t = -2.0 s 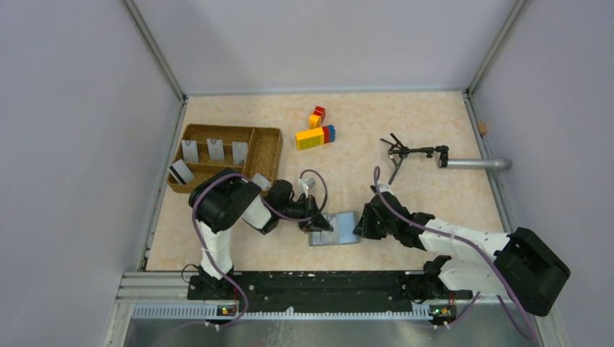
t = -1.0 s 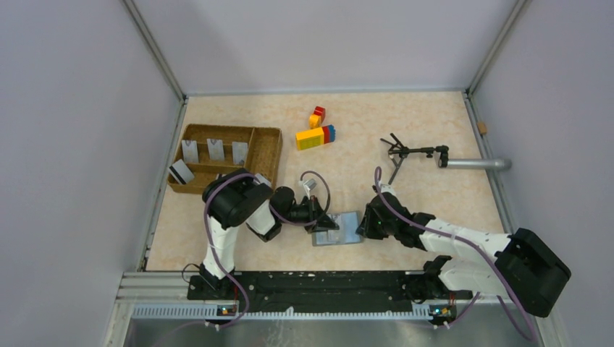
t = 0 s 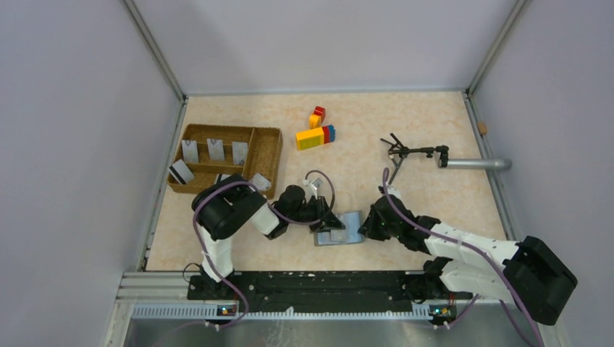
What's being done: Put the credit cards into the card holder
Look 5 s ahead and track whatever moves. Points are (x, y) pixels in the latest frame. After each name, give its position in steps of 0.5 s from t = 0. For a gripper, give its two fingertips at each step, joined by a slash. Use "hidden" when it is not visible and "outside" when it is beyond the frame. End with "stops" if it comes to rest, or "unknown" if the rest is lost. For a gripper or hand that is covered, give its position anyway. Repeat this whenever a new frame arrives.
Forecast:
silver credit card: (337, 228) (333, 228) (331, 229) (330, 232) (331, 236) (332, 240) (333, 239) (336, 237) (337, 236) (338, 234) (338, 230)
robot's left gripper: (343, 227)/(344, 226) (338, 223)/(344, 222) (334, 223)/(343, 222) (328, 226)/(337, 224) (328, 231)/(328, 231) (329, 233)/(329, 233) (332, 233)/(332, 233) (336, 230)/(336, 230) (335, 230)/(335, 230) (336, 227)/(336, 227) (336, 222)/(336, 222)

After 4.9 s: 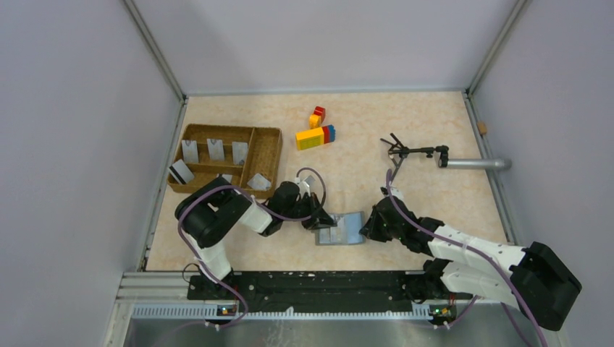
silver credit card: (338, 230) (338, 229) (342, 228) (348, 228) (350, 227) (351, 227) (352, 228) (354, 228) (358, 229) stops
robot's left gripper: (336, 223)/(336, 223) (338, 221)/(338, 221) (342, 224)/(342, 224) (347, 223)/(348, 223) (344, 221)/(351, 221) (340, 218)/(351, 220) (345, 227)/(358, 226) (350, 227)/(362, 226) (354, 229)/(367, 226) (358, 229)/(372, 225) (352, 228)/(367, 224)

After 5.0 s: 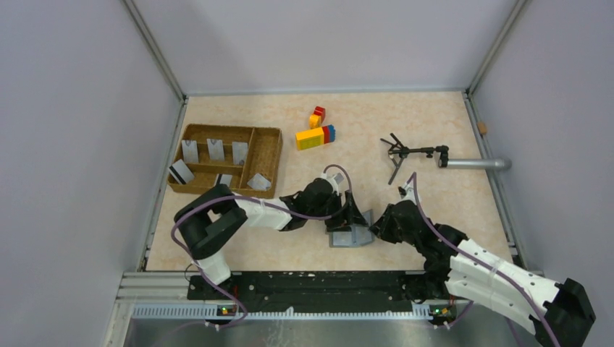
robot's left gripper: (353, 228)/(368, 224) (326, 221)/(343, 220) (328, 230)/(334, 229) (328, 230)/(334, 229) (318, 224)/(331, 223) (285, 200)/(306, 194) (247, 174)/(271, 167) (208, 170)/(233, 158) (208, 163)/(231, 151) (258, 131)/(281, 128) (268, 136)/(284, 136)
robot's right gripper: (370, 228)/(371, 228) (369, 224)/(369, 224) (357, 222)/(358, 222) (355, 221)/(356, 222) (372, 226)/(375, 227) (370, 221)/(391, 226) (375, 225)/(396, 231) (370, 221)/(391, 226) (361, 194)/(381, 195) (357, 194)/(375, 195) (362, 197)/(379, 199)

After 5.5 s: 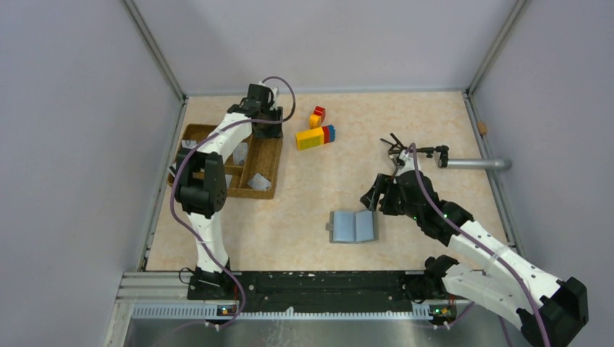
silver credit card: hidden hidden hidden hidden (276, 138) (315, 206) (323, 214) (334, 221) (347, 224) (361, 227) (360, 228)
robot's left gripper: (271, 137)/(281, 137) (271, 136)/(278, 136) (273, 142)/(275, 142) (272, 140)/(272, 140) (274, 137)/(274, 137) (315, 210)/(315, 210) (322, 222)/(322, 222) (319, 207)/(329, 212) (320, 224)/(336, 225) (322, 227)/(333, 228) (327, 226)/(333, 227)
robot's right gripper: (362, 198)/(379, 200) (362, 198)/(379, 200) (363, 200)/(379, 203) (363, 200)/(379, 202) (358, 200)/(374, 197) (336, 212)/(345, 206) (326, 220)/(327, 219) (347, 215)/(347, 215) (367, 224)/(367, 224) (363, 227)/(363, 227) (361, 227)/(361, 227)

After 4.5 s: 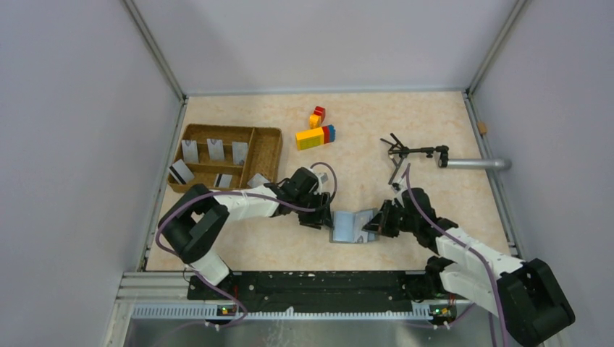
silver credit card: (362, 227) (360, 228) (359, 228) (359, 228) (360, 227) (359, 227) (354, 226) (348, 225) stops
robot's right gripper: (363, 227)/(363, 227) (361, 227)/(361, 227) (359, 227)/(359, 227) (361, 225)/(361, 225) (362, 224)/(362, 224) (363, 224)/(363, 224) (357, 226)/(357, 226) (349, 224)/(351, 225) (356, 225)/(362, 227) (351, 225)/(356, 227) (343, 225)/(350, 225)

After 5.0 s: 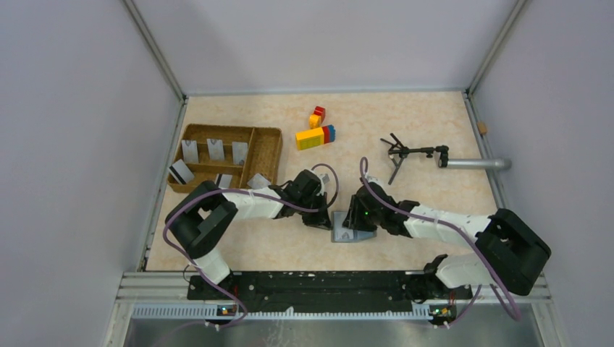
robot's left gripper: (331, 228)/(331, 228) (312, 214)/(331, 216) (245, 166)/(270, 158) (205, 150)/(226, 137) (204, 146)/(223, 135) (205, 149)/(222, 140) (206, 149)/(220, 142) (205, 152)/(220, 144) (205, 152)/(219, 145) (204, 154)/(218, 146) (205, 156)/(215, 150)
robot's right gripper: (343, 224)/(350, 225) (342, 210)/(359, 210) (356, 198)/(376, 199) (354, 199)/(372, 200) (351, 200)/(368, 200) (351, 199)/(367, 199) (351, 203)/(367, 203) (351, 205)/(367, 206) stops

